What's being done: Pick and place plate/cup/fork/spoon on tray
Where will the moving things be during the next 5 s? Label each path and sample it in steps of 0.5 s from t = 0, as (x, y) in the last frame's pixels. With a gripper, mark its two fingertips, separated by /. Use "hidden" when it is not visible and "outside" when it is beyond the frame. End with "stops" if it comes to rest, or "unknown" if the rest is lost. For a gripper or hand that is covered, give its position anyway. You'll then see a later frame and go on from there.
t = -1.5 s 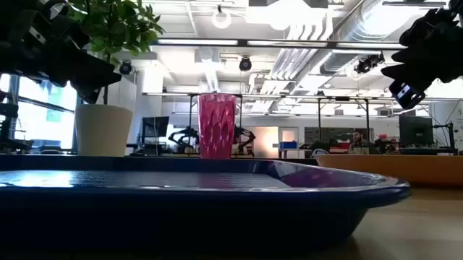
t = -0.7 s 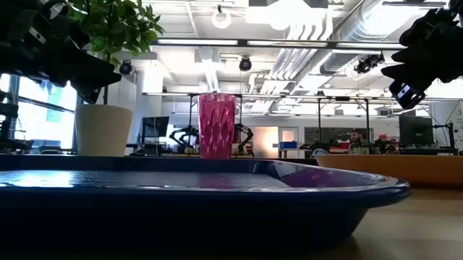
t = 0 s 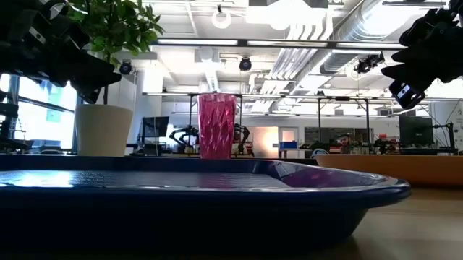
robot's left gripper: (122, 78)/(116, 71) (122, 78)/(116, 71) (122, 78)/(116, 71) (122, 78)/(116, 71) (122, 79)/(117, 72) (125, 78)/(121, 71) (125, 77)/(122, 68) (125, 75)/(123, 64) stops
robot's right gripper: (393, 61)/(384, 72) (393, 61)/(384, 72) (393, 61)/(384, 72) (393, 61)/(384, 72) (390, 61)/(382, 73) (377, 38)/(370, 51) (366, 19)/(362, 30) outside/(365, 7) (385, 40)/(390, 50) (439, 86)/(457, 89) outside

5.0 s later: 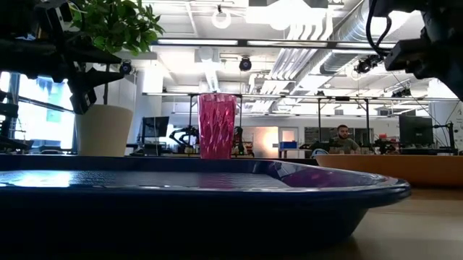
orange plate: (409, 171) (409, 171) (409, 171) (409, 171) (409, 171) (409, 171) (407, 169) (400, 169) (392, 170) (387, 166) (387, 154)

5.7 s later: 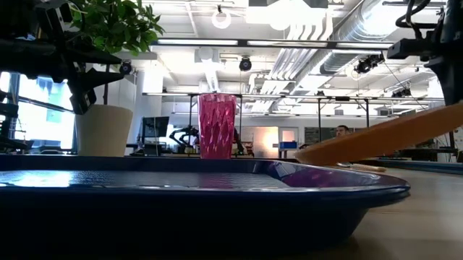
orange plate: (386, 137) (355, 103) (324, 68) (273, 37) (232, 16) (151, 26) (101, 65) (86, 111) (88, 155) (83, 150) (81, 146)
robot's right gripper: (454, 109)/(454, 109) (438, 100)/(438, 100) (391, 84)/(391, 84) (347, 75)/(347, 75) (300, 57)/(300, 57) (257, 56)/(257, 56) (222, 103)/(222, 103) (220, 140)/(220, 140) (217, 147)/(217, 147) (214, 147)/(214, 147) (214, 161)/(214, 161)

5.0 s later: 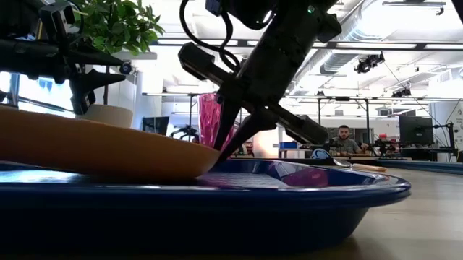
orange plate: (81, 146) (82, 155) (82, 159) (82, 159) (82, 159) (82, 159) (82, 159) (83, 159) (85, 159) (91, 159) (115, 159)
dark blue tray: (170, 202) (170, 202) (170, 202) (170, 202) (170, 202) (170, 202) (170, 202) (171, 202) (173, 202) (179, 202) (195, 201)
robot's left gripper: (127, 78)/(125, 66) (127, 78)/(125, 66) (127, 78)/(125, 66) (127, 78)/(125, 66) (128, 70)/(126, 59) (119, 10)/outside (123, 8)/outside (127, 16)/(121, 2) stops
robot's right gripper: (214, 161)/(214, 161) (206, 156)/(214, 161) (206, 136)/(219, 145) (224, 97)/(235, 105) (258, 74)/(269, 81) (281, 86)/(293, 92) (294, 113)/(307, 117) (289, 133)/(312, 139) (288, 161)/(313, 165) (294, 176)/(311, 178) (313, 178)/(324, 178)

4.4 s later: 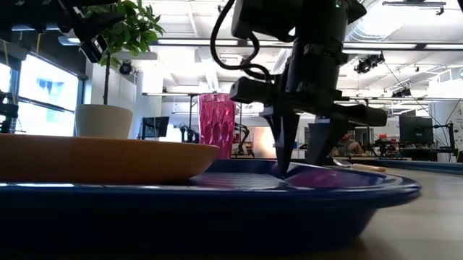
orange plate: (86, 159) (110, 159) (134, 159) (171, 156) (217, 158) (247, 160) (263, 159) stops
dark blue tray: (176, 202) (192, 201) (207, 200) (219, 195) (228, 195) (234, 194) (237, 190) stops
robot's right gripper: (289, 176)/(309, 178) (309, 178)/(321, 178) (331, 176)/(342, 176) (352, 165)/(363, 163) (376, 164)/(386, 160) (407, 171)/(419, 168) (410, 174)/(421, 171) (399, 173)/(410, 170) (390, 157)/(409, 150) (358, 120)/(375, 116) (334, 92)/(350, 89)

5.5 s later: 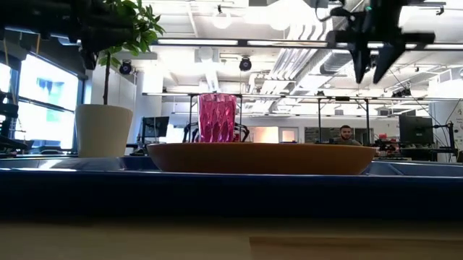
spoon with wooden handle: hidden hidden hidden hidden hidden hidden hidden (337, 131) (340, 95) (360, 90) (386, 113)
robot's left gripper: (136, 38)/(135, 29) (133, 46)/(135, 38) (130, 50)/(133, 42) (130, 50)/(133, 43) (129, 56)/(132, 49) stops
robot's right gripper: (359, 83)/(374, 84) (366, 105)/(380, 106) (354, 127)/(370, 127) (352, 152)/(368, 151) (352, 168)/(367, 166) (354, 170)/(359, 170) (346, 162)/(347, 162) (332, 132)/(333, 132) (334, 97)/(336, 97) (351, 96)/(354, 96) (371, 122)/(374, 123)

